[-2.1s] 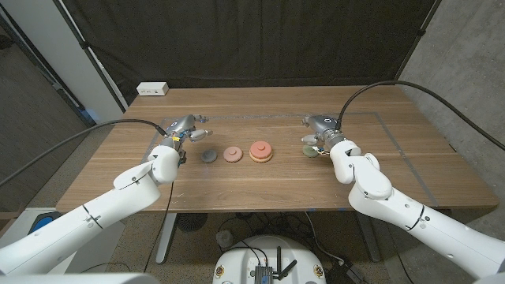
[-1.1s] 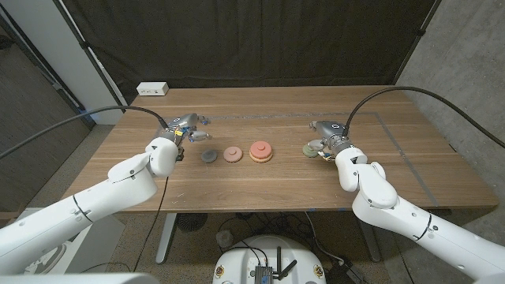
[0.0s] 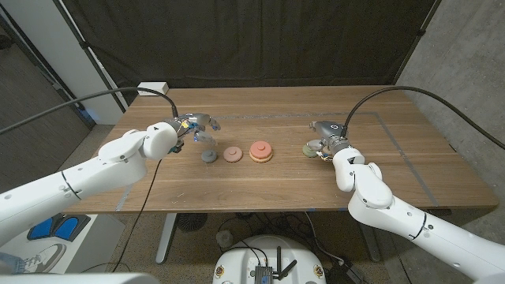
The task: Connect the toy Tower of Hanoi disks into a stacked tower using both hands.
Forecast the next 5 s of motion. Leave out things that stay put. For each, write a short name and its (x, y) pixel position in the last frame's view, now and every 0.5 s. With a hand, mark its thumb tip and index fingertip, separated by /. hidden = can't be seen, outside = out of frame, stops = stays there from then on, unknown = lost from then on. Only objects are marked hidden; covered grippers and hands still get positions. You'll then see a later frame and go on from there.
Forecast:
left robot hand: (215, 144)/(219, 129) (219, 151)/(223, 132) (223, 155)/(226, 134) (225, 156)/(232, 137) (229, 159)/(236, 140) (231, 162)/(238, 143) stops

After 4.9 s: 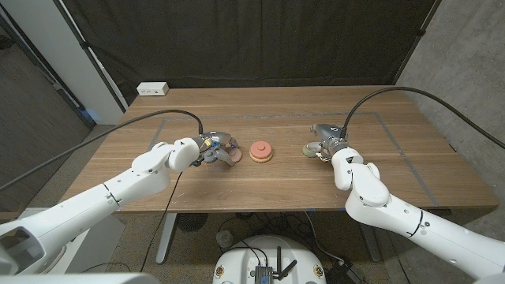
pink disk: (233, 155) (231, 153) (230, 149) (230, 145) (230, 142) (235, 140) (240, 139) (247, 139) (253, 140) (258, 142) (260, 143)
left robot hand: (233, 165)/(238, 148) (231, 163)/(237, 145) (230, 158)/(236, 141) (228, 154)/(235, 138) (228, 151)/(235, 135) (233, 150)/(241, 133) (238, 148)/(246, 132) (245, 148)/(253, 131) (250, 148)/(259, 132) (255, 151)/(264, 134) (257, 152)/(266, 136)

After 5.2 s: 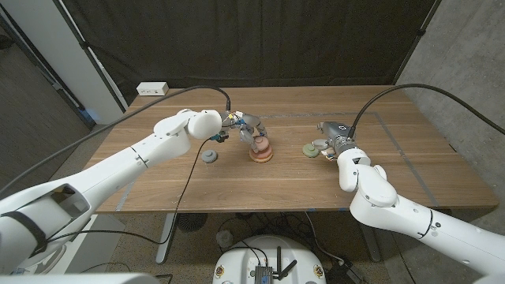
left robot hand: (257, 152)/(267, 136) (256, 154)/(267, 138) (258, 155)/(268, 138) (259, 155)/(268, 139) (259, 155)/(269, 139) (259, 155)/(269, 140) (258, 156)/(269, 140) (257, 156)/(269, 139) (255, 156)/(266, 138) (251, 155)/(260, 136) (246, 154)/(253, 135)

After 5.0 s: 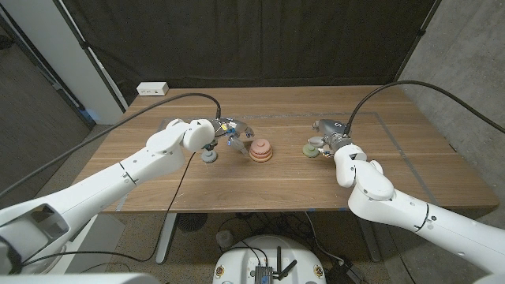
left robot hand: (246, 154)/(253, 135) (239, 152)/(244, 134) (233, 150)/(234, 133) (227, 148)/(228, 132) (222, 146)/(223, 131) (220, 145)/(221, 131) (217, 143)/(219, 130) (214, 142)/(216, 129) (212, 142)/(214, 130) stops

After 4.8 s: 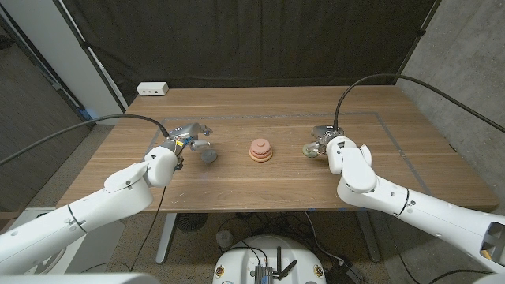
green disk: (311, 150) (311, 150) (311, 150) (311, 150) (311, 150) (310, 150) (309, 150) (308, 149) (308, 147) (307, 144) (304, 141)
robot's right hand: (314, 145) (311, 146) (314, 151) (314, 152) (313, 154) (312, 157) (312, 157) (311, 154) (310, 151) (311, 146) (311, 143)

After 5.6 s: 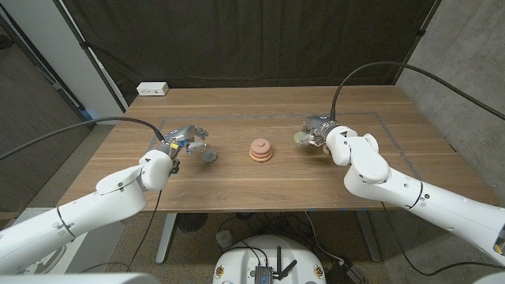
green disk: (301, 138) (294, 136) (286, 134) (279, 132) (272, 132) (266, 132) (261, 135) (258, 137) (258, 140) stops
right robot hand: (299, 142)/(304, 130) (292, 140)/(296, 128) (284, 139)/(287, 126) (279, 136)/(280, 124) (272, 136)/(273, 123) (266, 136)/(266, 124) (261, 139)/(261, 127) (259, 141)/(258, 129) (258, 142)/(257, 132) stops

